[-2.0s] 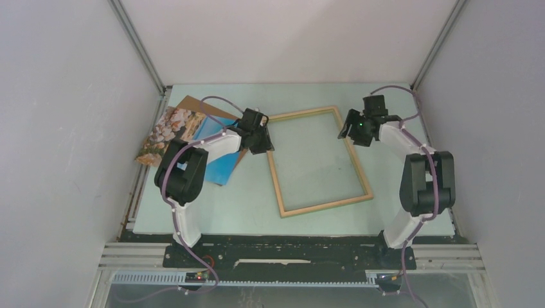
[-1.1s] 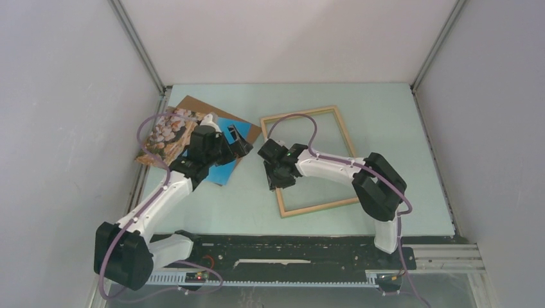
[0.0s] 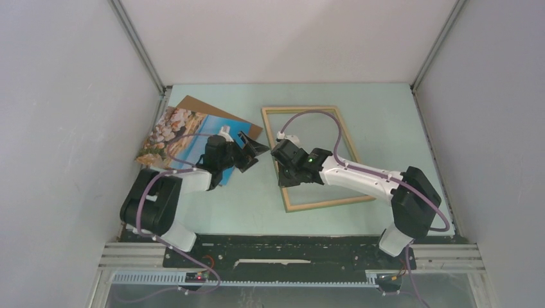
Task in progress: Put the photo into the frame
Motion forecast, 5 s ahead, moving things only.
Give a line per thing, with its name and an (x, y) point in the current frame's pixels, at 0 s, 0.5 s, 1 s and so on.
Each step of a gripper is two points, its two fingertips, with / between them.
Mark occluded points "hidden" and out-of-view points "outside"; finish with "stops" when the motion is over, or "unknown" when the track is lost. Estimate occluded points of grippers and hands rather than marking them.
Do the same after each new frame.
robot's left gripper: (258, 160)/(268, 148) (277, 155)/(282, 144) (285, 150)/(288, 142) (283, 149)/(285, 145) (281, 149)/(282, 145) (280, 150)/(281, 147) (281, 145)/(282, 142) stops
robot's right gripper: (284, 182)/(284, 182) (284, 182)/(284, 182) (283, 181)/(283, 181) (277, 181)/(286, 180) (290, 164)/(306, 162) (332, 149)/(348, 155) (348, 139)/(360, 148) (344, 138)/(354, 146) (340, 140)/(351, 148) (339, 143)/(349, 150) (337, 145)/(347, 152)

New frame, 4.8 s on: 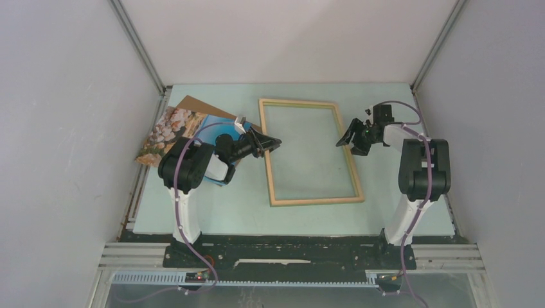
robot's right gripper: (337, 145)/(348, 152) (338, 145)/(349, 153) (341, 146)/(352, 154) (339, 145)/(350, 152) (336, 146)/(347, 153) (341, 148)/(351, 155) (344, 149)/(351, 156) (343, 147)/(350, 155) (341, 147)/(349, 155) (343, 150)/(357, 158) (311, 163)/(328, 163)

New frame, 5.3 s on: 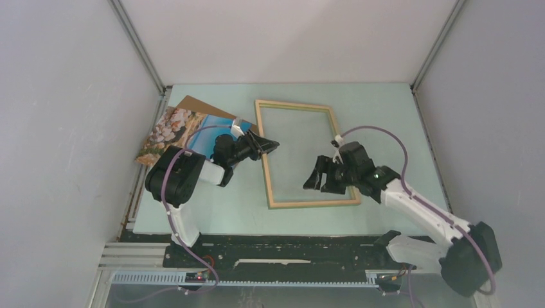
wooden picture frame: (304, 152) (305, 150) (305, 150) (309, 146) (309, 144) (310, 143) stops
robot's left gripper: (277, 145)/(278, 143) (277, 143)/(278, 141) (278, 143)/(279, 141) (284, 138)/(284, 137) (284, 139)/(285, 137) (283, 138)/(284, 135) (282, 136)/(283, 133) (284, 138)/(285, 133) (285, 138)/(287, 132) (286, 137)/(287, 134) (284, 140)/(285, 137)
robot's right gripper: (305, 186)/(320, 189) (310, 198)/(319, 212) (314, 196)/(321, 211) (314, 196)/(324, 208) (312, 189)/(317, 202) (315, 183)/(317, 196) (320, 184)/(319, 190) (321, 181)/(320, 185) (320, 180)/(319, 184) (323, 180)/(322, 193) (326, 188)/(339, 199)

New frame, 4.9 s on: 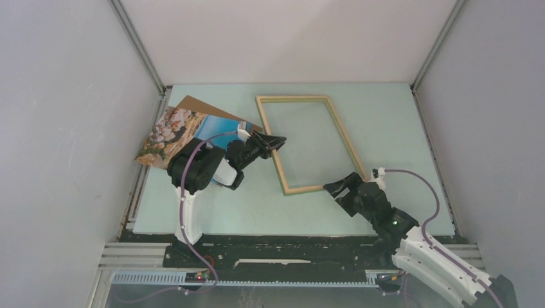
wooden picture frame: (310, 140) (307, 143) (304, 146) (302, 148) (302, 148) (303, 147) (307, 145) (309, 144) stops
robot's left gripper: (285, 140)/(285, 137) (274, 151)/(281, 139) (254, 160)/(272, 151) (256, 157)/(275, 149) (257, 161)/(274, 154) (260, 152)/(266, 151) (265, 144)/(269, 144) (268, 144)/(272, 143) stops
robot's right gripper: (326, 187)/(337, 199) (333, 178)/(351, 183) (341, 159)/(358, 167) (353, 130)/(366, 139) (352, 134)/(360, 143) (355, 137)/(360, 146) (355, 138)/(358, 146) (358, 141)/(359, 146) (355, 132)/(355, 135) (349, 132)/(350, 135) (347, 134)/(347, 134)

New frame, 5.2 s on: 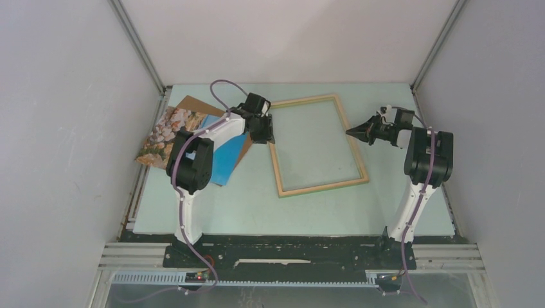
robot's left gripper: (266, 143)/(274, 142) (255, 144)/(270, 135) (263, 151)/(275, 137) (271, 156)/(281, 140) (262, 148)/(271, 136) stops
robot's right gripper: (347, 131)/(347, 131) (347, 130)/(347, 130) (345, 129)/(345, 129) (344, 129)/(344, 129) (343, 128)/(343, 128) (343, 127)/(343, 127) (342, 128)/(342, 128) (340, 130)/(340, 132) (337, 127)/(337, 127) stops

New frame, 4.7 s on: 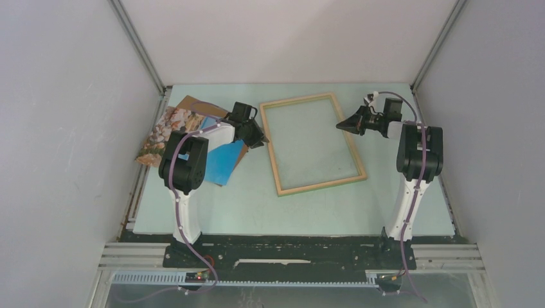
robot's right gripper: (337, 125)/(337, 125) (336, 124)/(336, 124) (336, 120)/(336, 120) (334, 116)/(334, 116) (335, 115)/(335, 115) (333, 115)/(333, 115) (332, 114)/(332, 114) (332, 116)/(332, 116) (330, 117)/(330, 117) stops

